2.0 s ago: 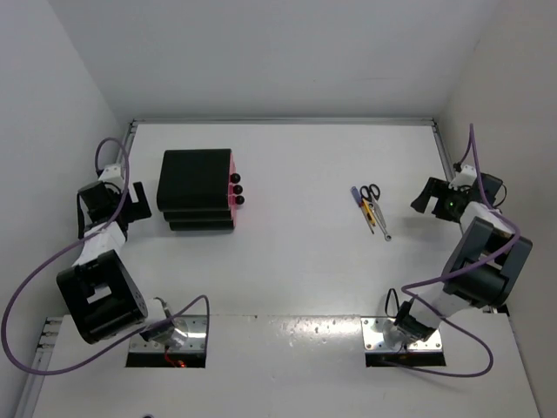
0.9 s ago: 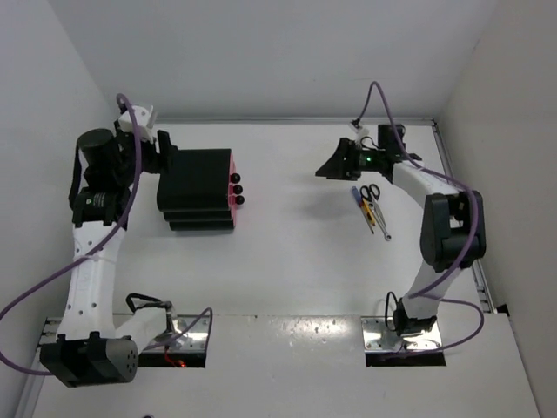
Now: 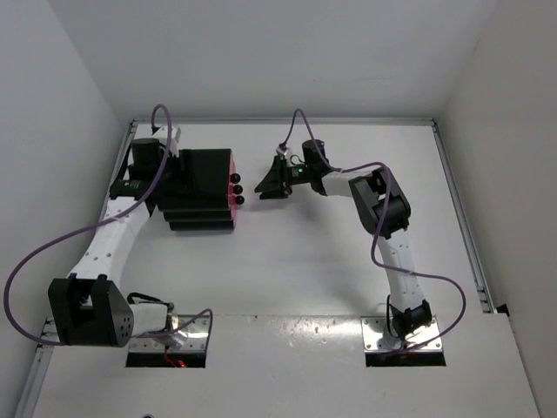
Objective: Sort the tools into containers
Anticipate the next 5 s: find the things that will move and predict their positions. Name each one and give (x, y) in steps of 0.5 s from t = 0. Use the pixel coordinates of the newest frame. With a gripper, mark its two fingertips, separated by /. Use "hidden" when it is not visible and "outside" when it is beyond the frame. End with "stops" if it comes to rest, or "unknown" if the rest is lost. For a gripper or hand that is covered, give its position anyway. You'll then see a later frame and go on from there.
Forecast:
pink drawer with black knob: (206, 201) (206, 201) (206, 201) (208, 201) (221, 201) (245, 202) stops
robot's left gripper: (169, 175)/(193, 176) (172, 174)/(197, 175) (172, 174)/(196, 175) (172, 172)/(196, 174) (172, 170)/(196, 172) (173, 169)/(197, 171) (172, 168)/(198, 170) (178, 168)/(208, 172) (185, 170)/(216, 177) stops
robot's right gripper: (257, 191)/(261, 197) (249, 197)/(253, 204) (239, 200)/(243, 206) (239, 199)/(241, 202) (254, 198)/(256, 202) (277, 199)/(279, 202) (280, 199)/(285, 206) (319, 176)/(326, 177) (369, 191)/(374, 189) stops

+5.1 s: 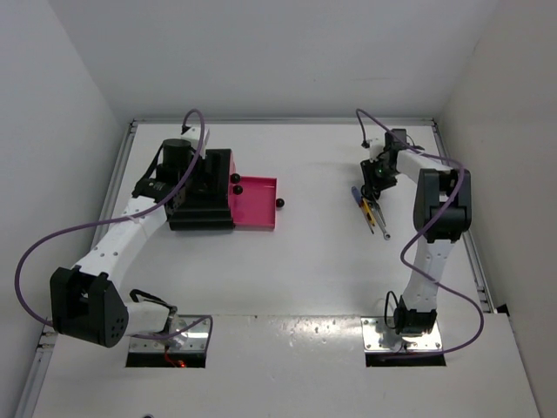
black-handled scissors: (373, 200) (372, 199) (338, 162) (286, 174) (254, 173) (256, 183) (258, 194) (257, 198) (255, 203) stops
robot's right gripper: (367, 193)/(375, 190) (366, 186)/(369, 186) (341, 143)/(343, 142) (286, 162)/(288, 162) (250, 158)/(252, 158) (253, 169)/(254, 168) (253, 180)/(255, 179) (251, 187)/(253, 186) (249, 188)/(257, 184) (293, 167)/(299, 169) (291, 203)/(296, 209)

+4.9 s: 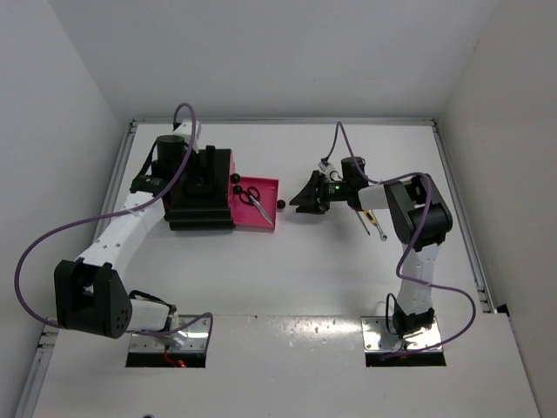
pink drawer with black knob: (248, 203) (248, 203) (248, 203) (241, 202) (228, 202) (215, 201) (208, 201) stops
black-handled scissors: (255, 203) (255, 203) (255, 203) (248, 202) (236, 200) (224, 200) hidden hidden hidden hidden hidden
robot's right gripper: (291, 204)/(296, 210) (286, 208)/(292, 214) (280, 203)/(285, 209) (274, 201)/(276, 204) (260, 201)/(263, 203) (248, 201)/(250, 203) (240, 200)/(243, 204) (236, 201)/(240, 206) (255, 203)/(259, 209) (254, 185)/(257, 191) (242, 183)/(246, 189)

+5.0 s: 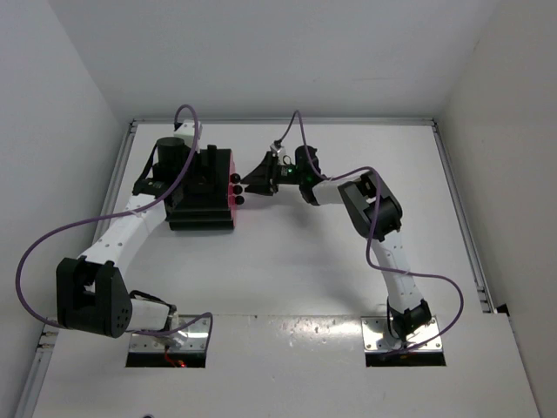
pink drawer with black knob: (204, 190) (204, 190) (204, 190) (219, 190) (237, 191) (243, 191) (247, 191) stops
robot's right gripper: (242, 182)/(246, 189) (238, 187)/(241, 193) (236, 188)/(238, 191) (251, 188)/(252, 191) (273, 191)/(274, 194) (274, 188)/(275, 192) (282, 190)/(283, 193) (282, 191)/(286, 200) (338, 164)/(344, 164) (351, 194)/(356, 191) (346, 204)/(351, 201)

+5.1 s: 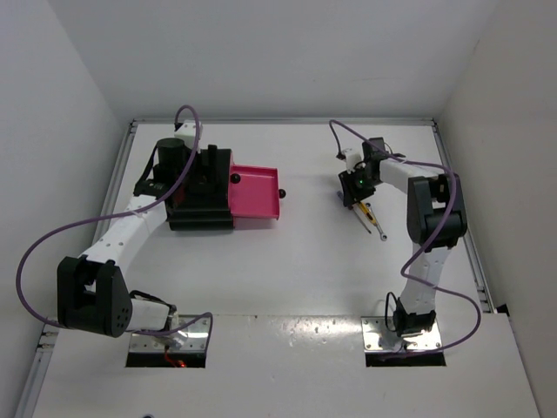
blue-handled screwdriver: (352, 210) (352, 211) (340, 200) (310, 179) (274, 169) (259, 175) (255, 186) (256, 190) (258, 192) stops
robot's right gripper: (346, 204)/(352, 201) (345, 202)/(350, 200) (336, 200)/(337, 200) (304, 168)/(305, 168) (272, 152)/(274, 151) (248, 172)/(250, 171) (248, 178)/(249, 177) (247, 182)/(250, 179) (252, 177)/(256, 174) (296, 164)/(301, 168) (291, 180)/(293, 187)

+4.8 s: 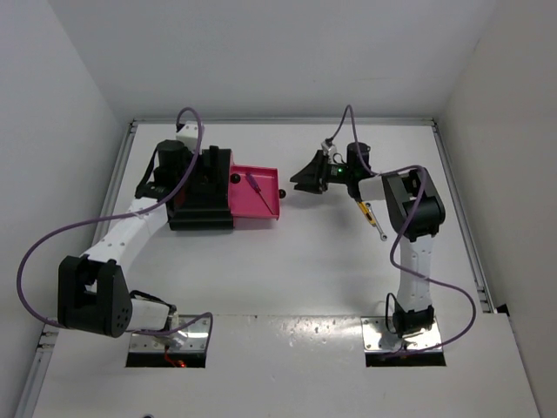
pink drawer with black knob: (249, 192) (249, 192) (249, 192) (249, 192) (244, 192) (237, 191) (226, 190) (214, 190) (205, 190) stops
blue-handled screwdriver: (259, 192) (259, 192) (259, 192) (259, 192) (256, 192) (249, 191) (239, 190) (231, 190) hidden hidden hidden
robot's right gripper: (292, 180)/(295, 186) (290, 186)/(291, 195) (284, 194)/(285, 201) (280, 193)/(281, 199) (280, 193)/(280, 198) (272, 192)/(272, 196) (262, 189)/(263, 193) (248, 190)/(249, 193) (239, 191)/(240, 194) (237, 192)/(239, 197) (258, 200)/(260, 207)

